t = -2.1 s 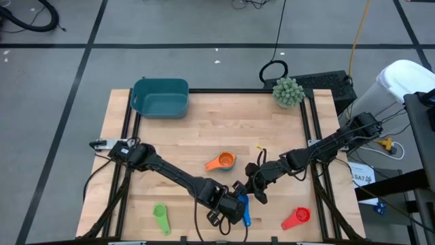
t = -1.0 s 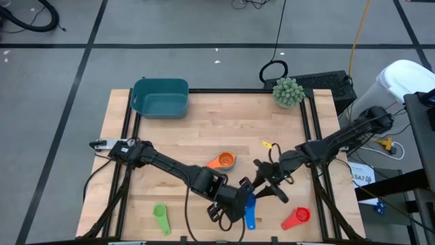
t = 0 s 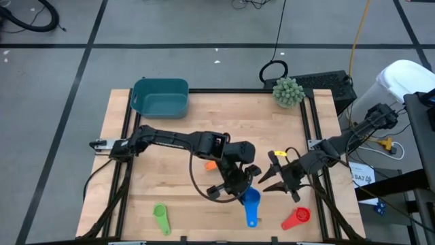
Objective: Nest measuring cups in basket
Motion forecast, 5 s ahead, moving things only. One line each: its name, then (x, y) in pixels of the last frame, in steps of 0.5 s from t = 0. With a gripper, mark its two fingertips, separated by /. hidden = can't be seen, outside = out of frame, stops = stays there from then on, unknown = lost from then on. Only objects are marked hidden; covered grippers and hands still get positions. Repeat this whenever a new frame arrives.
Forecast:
robot's right gripper: (263, 190)/(259, 183) (262, 199)/(257, 191) (261, 198)/(257, 190) (261, 196)/(257, 188) (264, 198)/(260, 190) (264, 201)/(261, 192) (262, 202)/(259, 194) (263, 203)/(261, 199) (262, 201)/(262, 201) (263, 203)/(262, 201) (263, 206)/(260, 198)

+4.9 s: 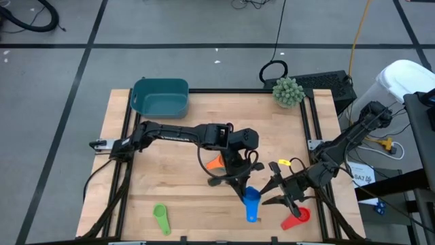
blue measuring cup: (251, 202) (243, 202) (249, 191) (237, 176) (230, 167) stops
robot's left gripper: (244, 201)/(243, 201) (235, 200)/(234, 200) (242, 188)/(242, 189) (224, 162)/(224, 162) (224, 166)/(223, 166) (224, 164)/(224, 165) (224, 165)/(223, 166) (225, 161)/(223, 165) (237, 166)/(236, 170) (218, 148)/(217, 152) (210, 145)/(210, 149)
robot's right gripper: (264, 206)/(260, 199) (261, 209)/(257, 202) (260, 198)/(258, 190) (261, 196)/(258, 188) (261, 196)/(258, 188) (261, 196)/(258, 189) (261, 196)/(258, 189) (261, 196)/(258, 189) (259, 182)/(258, 175) (256, 177)/(257, 171) (249, 175)/(249, 174)

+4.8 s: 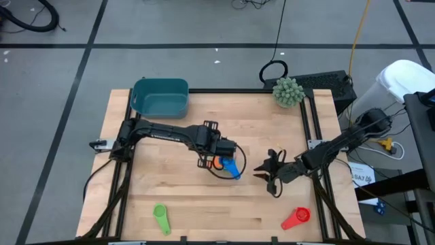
robot's left gripper: (211, 142)/(210, 146) (207, 147)/(207, 152) (206, 149)/(206, 153) (205, 150)/(205, 154) (204, 150)/(204, 155) (205, 152)/(205, 157) (205, 153)/(205, 157) (205, 154)/(205, 159) (206, 156)/(206, 160) (206, 156)/(207, 161) (204, 177)/(204, 182)
robot's right gripper: (253, 174)/(254, 170) (244, 175)/(244, 175) (237, 173)/(237, 173) (219, 185)/(219, 185) (238, 184)/(238, 184) (230, 182)/(230, 182) (215, 180)/(215, 180) (224, 186)/(224, 186) (217, 177)/(217, 177) (213, 176)/(213, 176) (233, 184)/(233, 184)

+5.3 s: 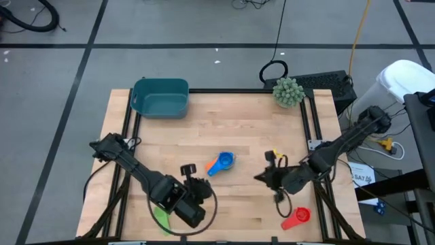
red measuring cup: (297, 218) (297, 218) (297, 218) (297, 218) (297, 218) (293, 216) (270, 207) (246, 182) (231, 168) (226, 168) (222, 166)
robot's right gripper: (253, 177)/(253, 177) (293, 199)/(291, 195) (307, 212)/(304, 204) (303, 214)/(302, 206) (301, 212)/(300, 205) (301, 211)/(301, 210) (266, 198)/(266, 198) (238, 170)/(238, 170) (230, 154)/(230, 154) (225, 156)/(225, 156) (221, 153)/(221, 153)

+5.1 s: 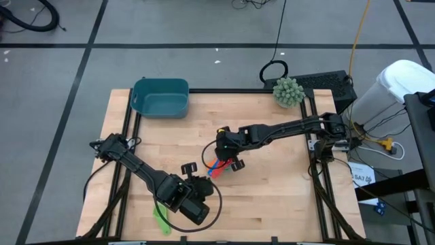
green measuring cup: (162, 218) (162, 218) (162, 218) (162, 218) (162, 218) (162, 218) (162, 218) (162, 218) (162, 218) (164, 217) (179, 206)
robot's left gripper: (205, 185)/(206, 189) (206, 188)/(207, 193) (205, 189)/(206, 194) (203, 191)/(204, 196) (176, 194)/(179, 197) (155, 204)/(158, 207) (149, 213)/(153, 216) (148, 206)/(154, 210) (151, 205)/(162, 213) (159, 209)/(161, 210) (177, 194)/(177, 194)
robot's right gripper: (221, 153)/(221, 153) (222, 154)/(222, 154) (223, 156)/(221, 153) (222, 153)/(219, 146) (237, 153)/(235, 145) (252, 157)/(250, 149) (254, 163)/(253, 155) (256, 164)/(254, 156) (258, 164)/(257, 156) (258, 164)/(258, 156) (263, 163)/(262, 155)

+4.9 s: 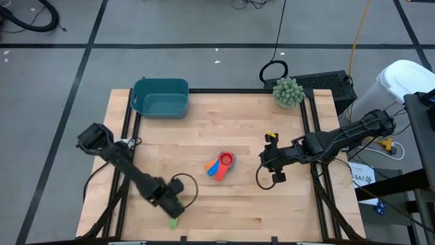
green measuring cup: (173, 212) (202, 181) (212, 172) (220, 164) (219, 164) (220, 164) (222, 164) (222, 164) hidden (222, 164) (222, 164)
robot's left gripper: (173, 200)/(173, 200) (203, 170)/(203, 170) (217, 154)/(218, 154) (222, 151)/(222, 151) (220, 151)/(220, 152) (223, 152)/(223, 153) (223, 150)/(223, 155) (233, 162)/(234, 170) (245, 174)/(248, 189) (227, 168)/(234, 184) (224, 164)/(232, 180)
robot's right gripper: (260, 164)/(259, 156) (272, 160)/(271, 153) (282, 163)/(282, 155) (281, 165)/(281, 158) (281, 168)/(282, 161) (278, 170)/(278, 163) (277, 170)/(277, 163) (281, 168)/(281, 161) (278, 179)/(277, 172) (283, 183)/(281, 171) (289, 188)/(285, 175)

